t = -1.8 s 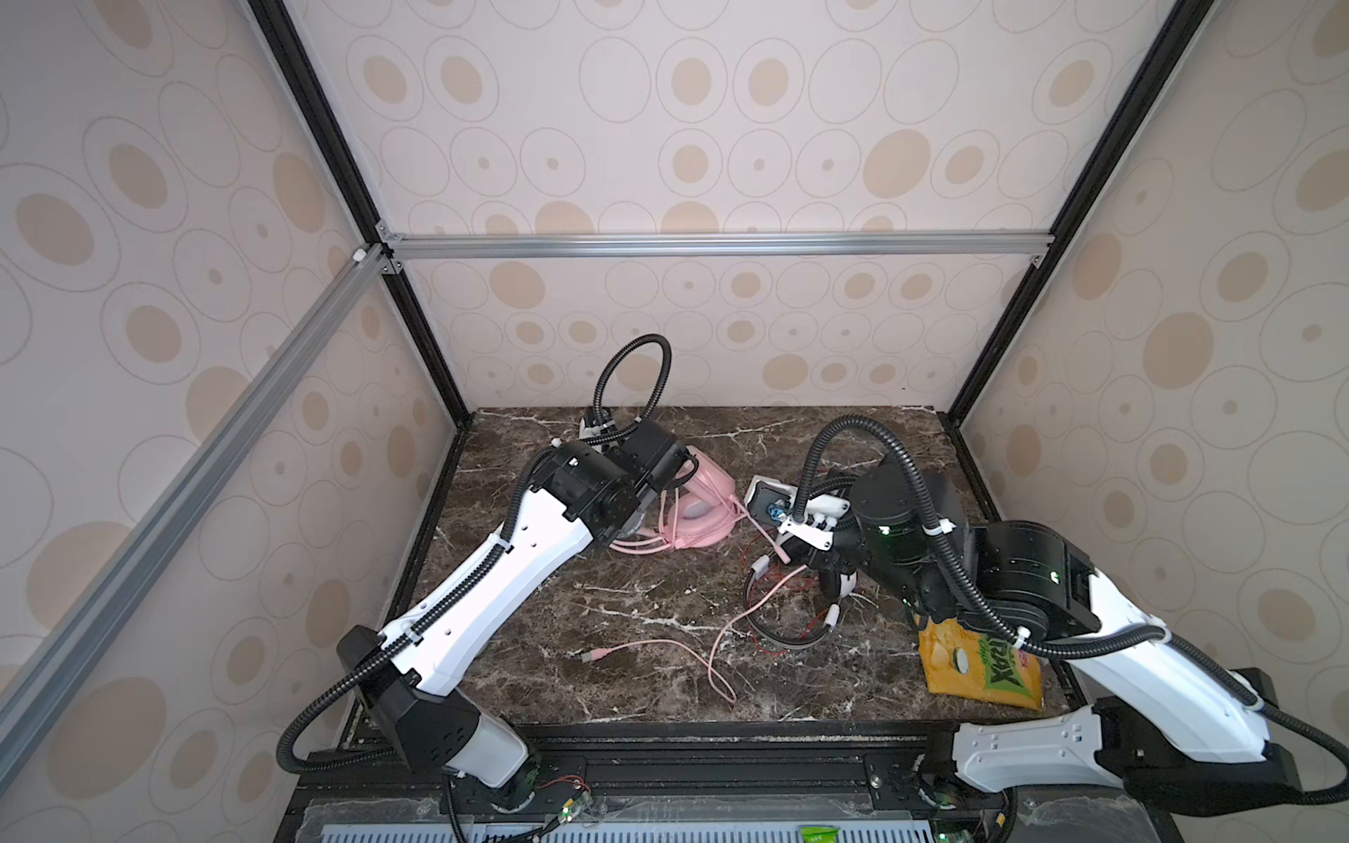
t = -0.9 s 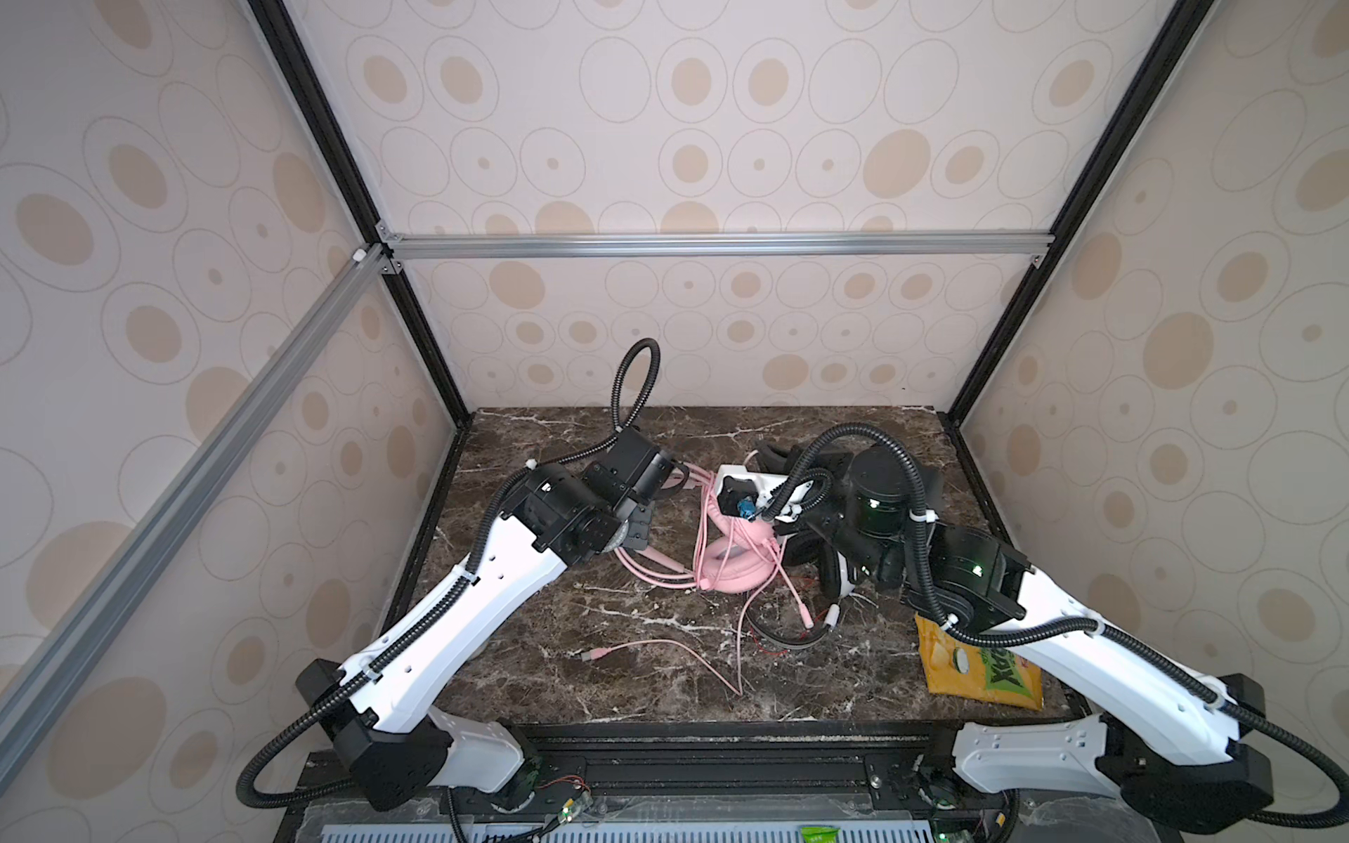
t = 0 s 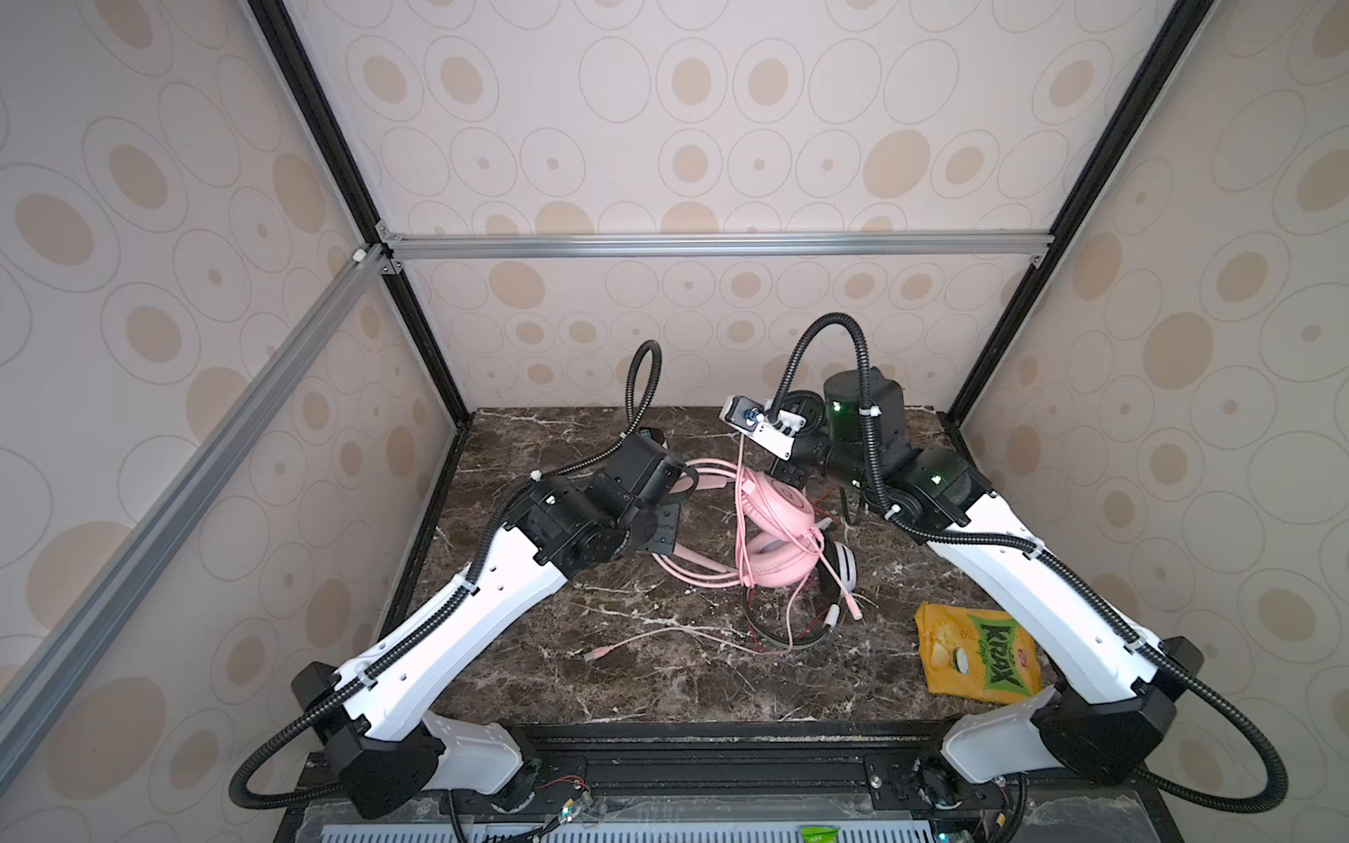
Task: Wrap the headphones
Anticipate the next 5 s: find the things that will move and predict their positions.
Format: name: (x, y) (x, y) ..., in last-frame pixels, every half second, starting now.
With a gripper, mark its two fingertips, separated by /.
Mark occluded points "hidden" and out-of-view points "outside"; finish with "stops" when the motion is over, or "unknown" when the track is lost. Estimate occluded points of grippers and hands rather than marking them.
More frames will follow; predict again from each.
pink headphones with cable: (746, 529) (748, 518) (685, 451) (683, 449) (682, 447) (681, 447) (677, 450) (680, 473) (684, 488) (688, 500) (693, 512)
robot's left gripper: (657, 519)/(661, 519) (648, 505)/(652, 505) (605, 483)/(608, 482) (604, 492)/(607, 490) (606, 496)/(609, 494) (606, 495)/(609, 493) (605, 496)/(608, 494) (600, 502)/(604, 501) (593, 511)/(597, 511) (593, 510)/(597, 509) (610, 517)/(613, 517)
robot's right gripper: (749, 419)/(749, 418) (786, 465)/(812, 442) (794, 546)/(809, 531) (716, 570)/(733, 525) (701, 539)/(726, 489) (693, 532)/(716, 483) (695, 537)/(716, 489) (770, 384)/(812, 332) (721, 473)/(753, 431) (802, 502)/(839, 470) (709, 497)/(746, 450)

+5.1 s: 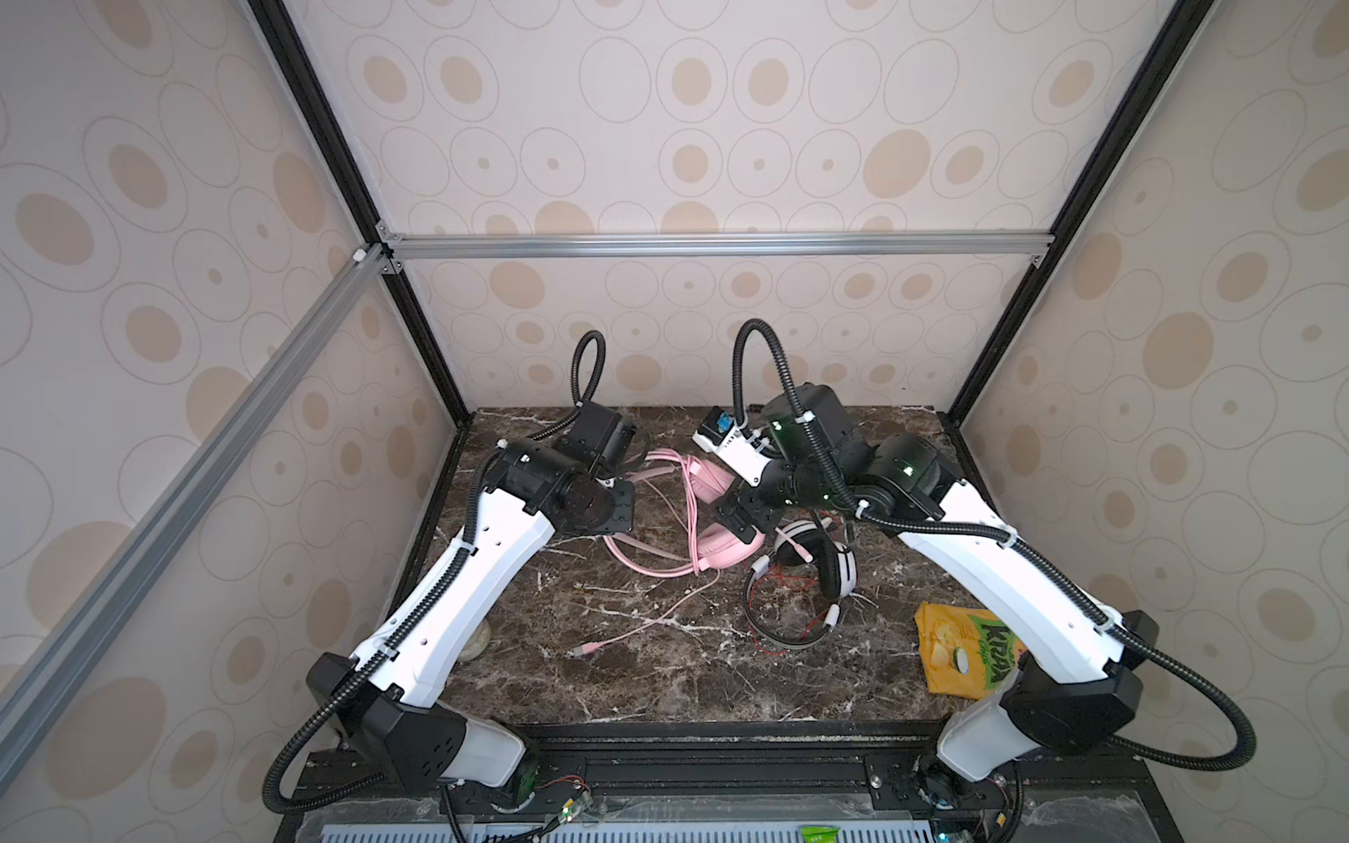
pink headphones with cable: (694, 514) (696, 516) (706, 521) (719, 526) (718, 527) (722, 506) (753, 440) (752, 395) (732, 378) (725, 374) (685, 361)
robot's left gripper: (610, 517)/(613, 517) (615, 519)/(619, 519) (623, 522)/(626, 523) (635, 523)/(639, 524) (632, 522)/(635, 523) (638, 507)/(641, 507) (664, 459)/(667, 458) (668, 435)/(671, 434) (653, 422)/(655, 421) (650, 420)/(653, 418) (602, 402)/(604, 400)
robot's right gripper: (701, 504)/(736, 456) (718, 506)/(749, 458) (734, 508)/(752, 466) (757, 509)/(771, 468) (753, 532)/(775, 473) (857, 447)/(899, 430) (772, 505)/(796, 504) (714, 528)/(735, 522) (696, 541)/(713, 538) (688, 512)/(689, 512) (751, 534)/(751, 534)

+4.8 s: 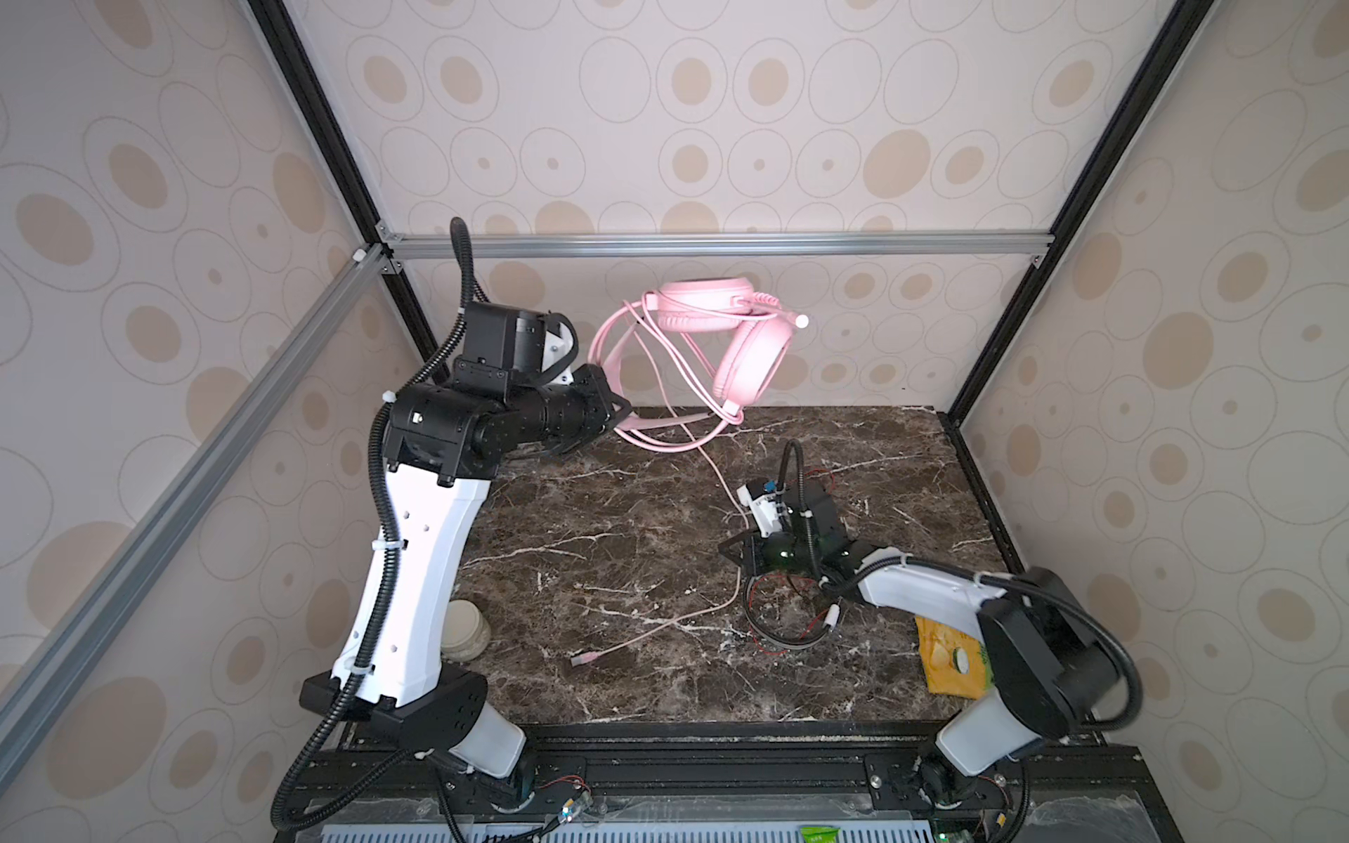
pink headphones with cable: (700, 358) (663, 365) (632, 372) (617, 388) (644, 448) (658, 490) (685, 525) (717, 561) (739, 556) (749, 492) (758, 461)
robot's left gripper: (625, 410)/(628, 408) (590, 404)/(592, 402) (565, 432)/(568, 430) (539, 438)/(542, 436) (561, 483)/(564, 482) (567, 500)/(570, 499) (606, 540)/(609, 541) (641, 556)/(644, 556) (654, 554)/(657, 555) (647, 486)/(650, 487) (655, 453)/(659, 453)
robot's right gripper: (718, 543)/(719, 543) (796, 545)/(797, 544) (804, 571)/(805, 571) (747, 595)/(748, 594) (741, 505)/(742, 504) (751, 405)/(753, 402) (742, 394)/(743, 393) (774, 389)/(775, 388) (766, 431)/(770, 427) (767, 509)/(789, 498) (761, 549)/(793, 530)

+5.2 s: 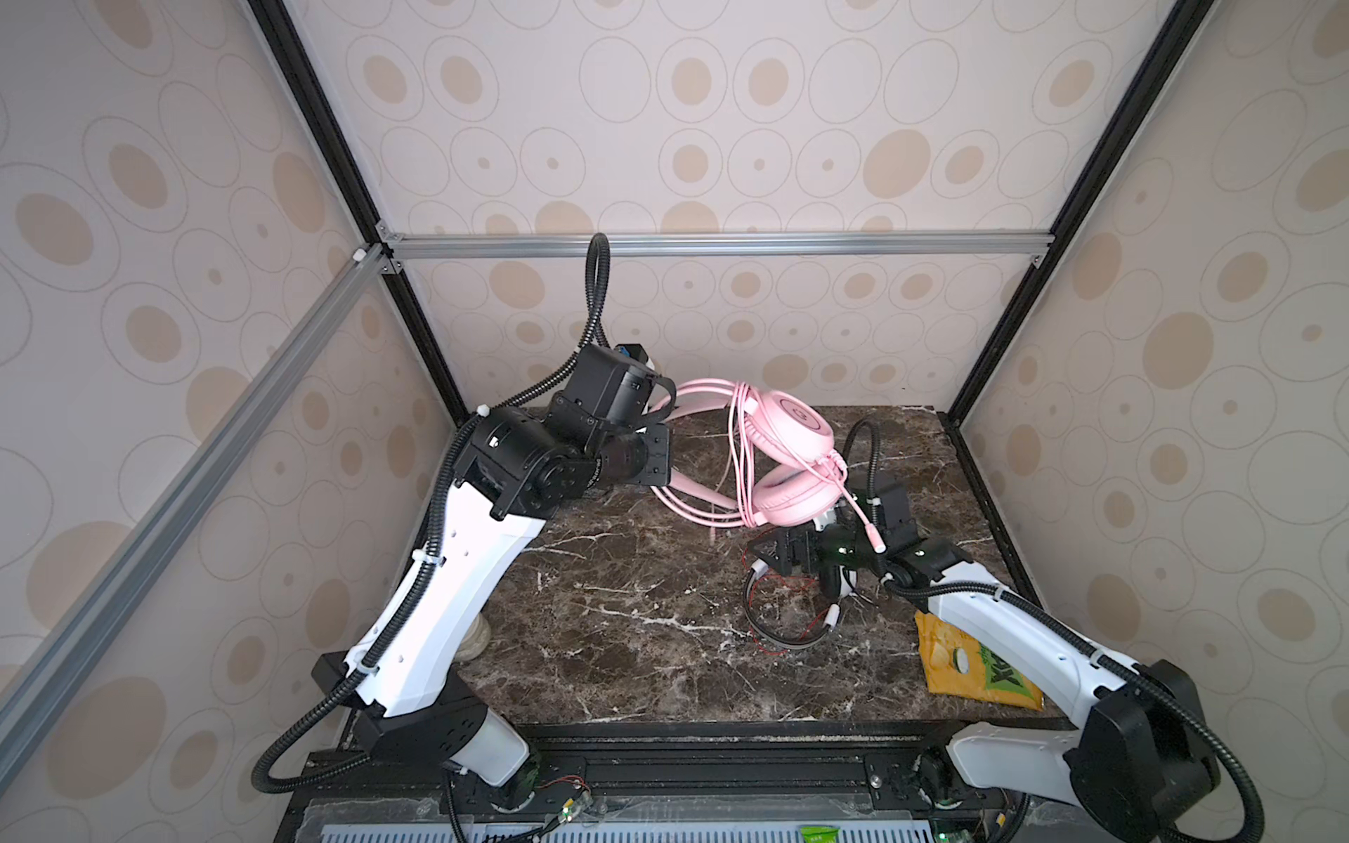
pink headphones with cable: (761, 457) (769, 447) (769, 446) (769, 445) (762, 436) (743, 413) (713, 380) (677, 402) (670, 492) (702, 568) (741, 632)
robot's left gripper: (657, 449)/(660, 449) (668, 439)/(671, 439) (667, 438)/(671, 438) (668, 438)/(671, 438) (668, 437)/(671, 437) (650, 430)/(653, 430) (617, 397)/(620, 396) (579, 418)/(582, 416) (584, 499)/(587, 499) (624, 543)/(627, 544) (663, 582)/(666, 584)
robot's right gripper: (749, 542)/(781, 529) (751, 521)/(778, 522) (751, 514)/(761, 513) (743, 513)/(759, 512) (737, 518)/(749, 517) (752, 531)/(755, 531) (761, 563)/(764, 562) (765, 584)/(769, 582) (760, 553)/(763, 550) (753, 562)/(755, 557) (786, 572)/(788, 567)

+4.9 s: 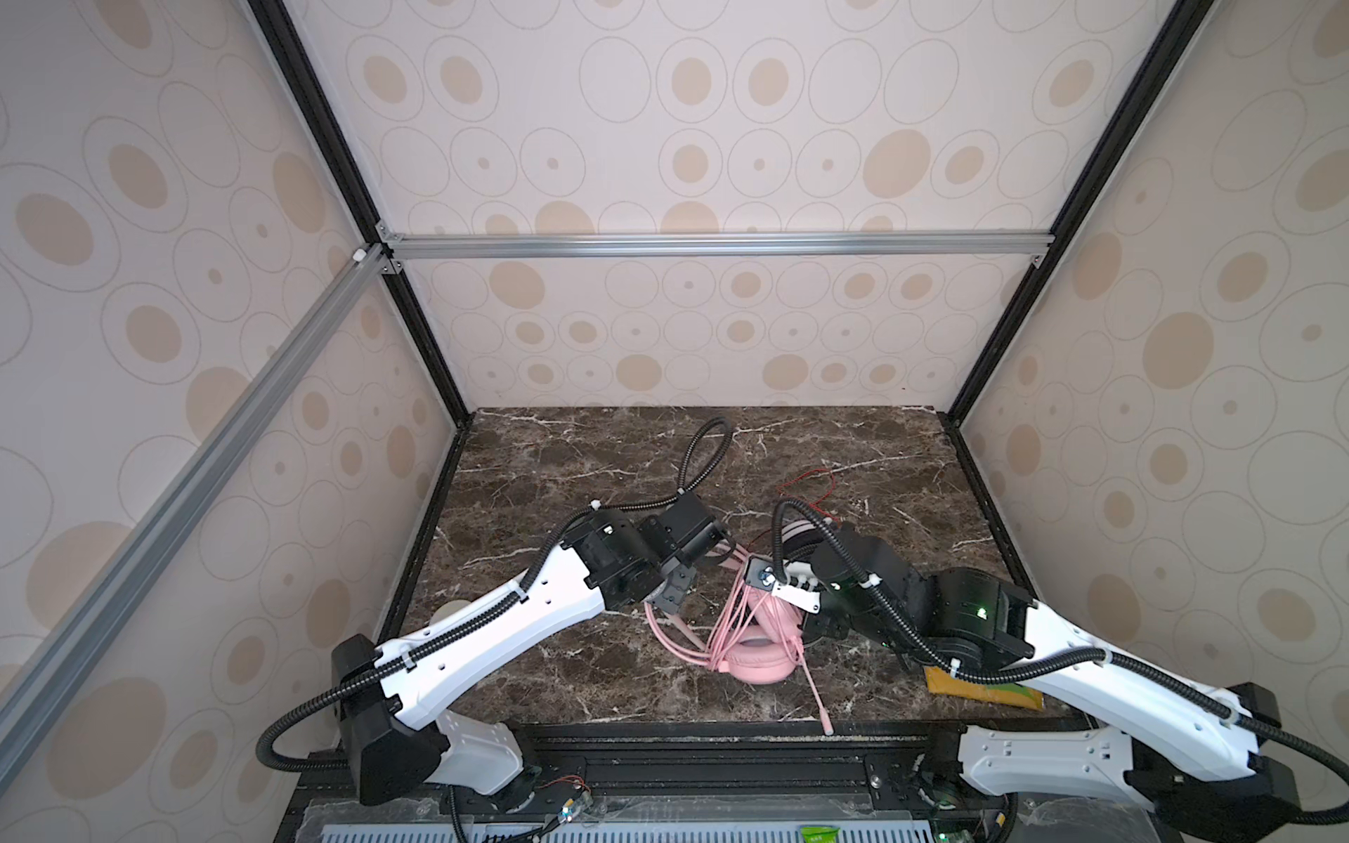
pink headphones with cable: (738, 624) (755, 664) (761, 674) (764, 683) (767, 695) (767, 695) (767, 679) (763, 561) (700, 476) (610, 470) (595, 477)
robot's left gripper: (657, 573)/(660, 575) (686, 606)/(689, 608) (685, 610)/(688, 612) (689, 619)/(692, 622) (695, 625)/(697, 627) (694, 626)/(697, 628) (691, 618)/(694, 620) (681, 547)/(683, 548) (641, 487)/(643, 486) (555, 513)/(557, 511) (552, 521)/(554, 519)
robot's right gripper: (779, 572)/(780, 567) (788, 581)/(790, 577) (792, 586)/(794, 582) (784, 599)/(787, 592) (791, 621)/(805, 592) (814, 598)/(841, 573) (817, 575)/(852, 574) (818, 572)/(855, 574) (836, 576)/(874, 578) stops

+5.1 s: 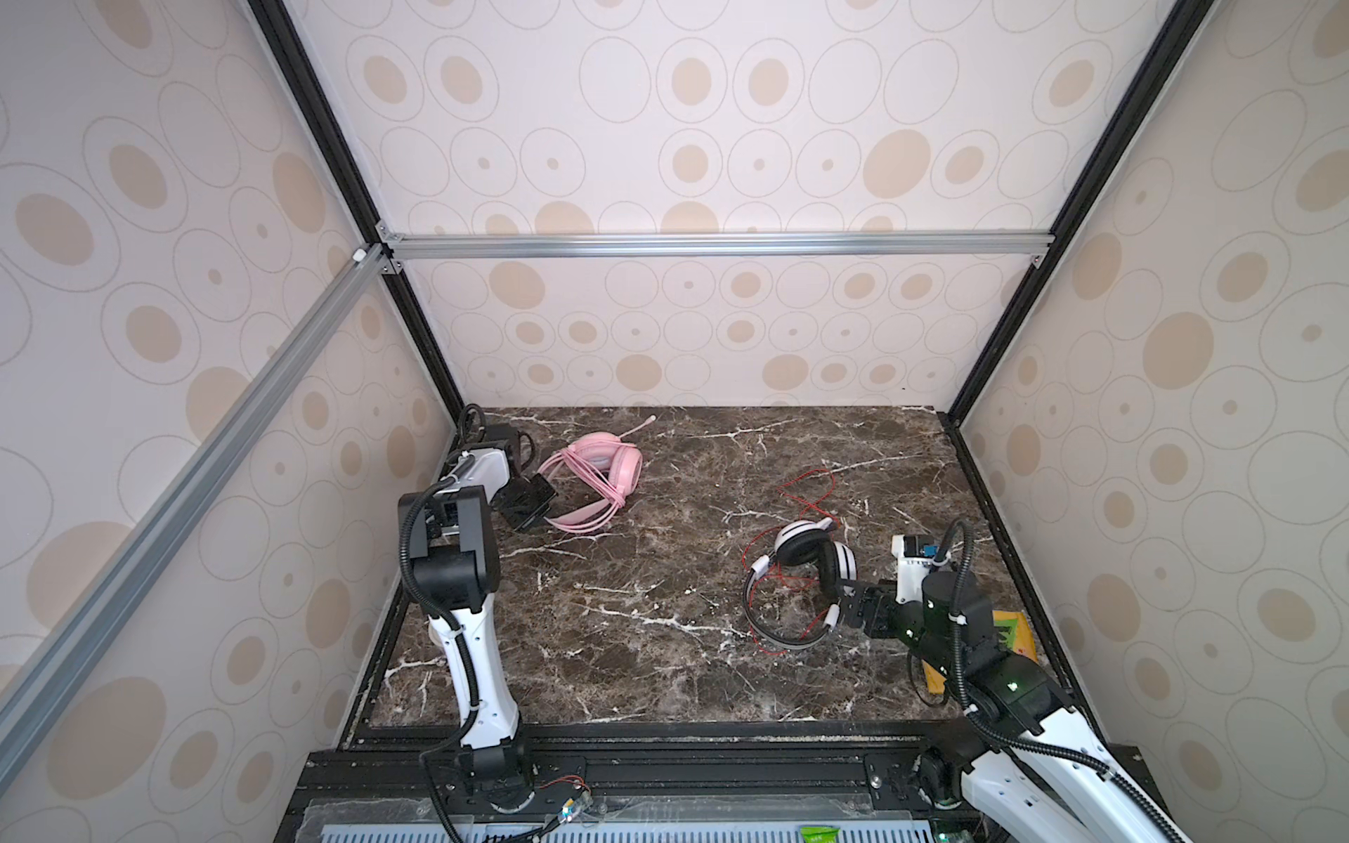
pink headphones with cable: (592, 478) (594, 476) (597, 470) (612, 465) stops
black and white headphones: (803, 577) (803, 577) (803, 577) (803, 577) (803, 577) (803, 577) (803, 577) (798, 573) (784, 561) (782, 552) (781, 543)
robot's left gripper: (551, 520)/(553, 519) (551, 520)/(558, 513) (556, 512)/(569, 498) (574, 501)/(601, 469) (550, 487)/(587, 458) (615, 602)/(658, 597) (620, 605)/(664, 602) (619, 612)/(669, 609) (696, 580)/(741, 578) (711, 611)/(749, 599) (712, 611)/(743, 590)
robot's right gripper: (840, 580)/(879, 582) (837, 581)/(877, 584) (830, 584)/(875, 587) (825, 580)/(874, 584) (828, 553)/(879, 559) (822, 557)/(870, 561) (819, 564)/(866, 570) (837, 553)/(855, 557) (818, 544)/(837, 550) stops

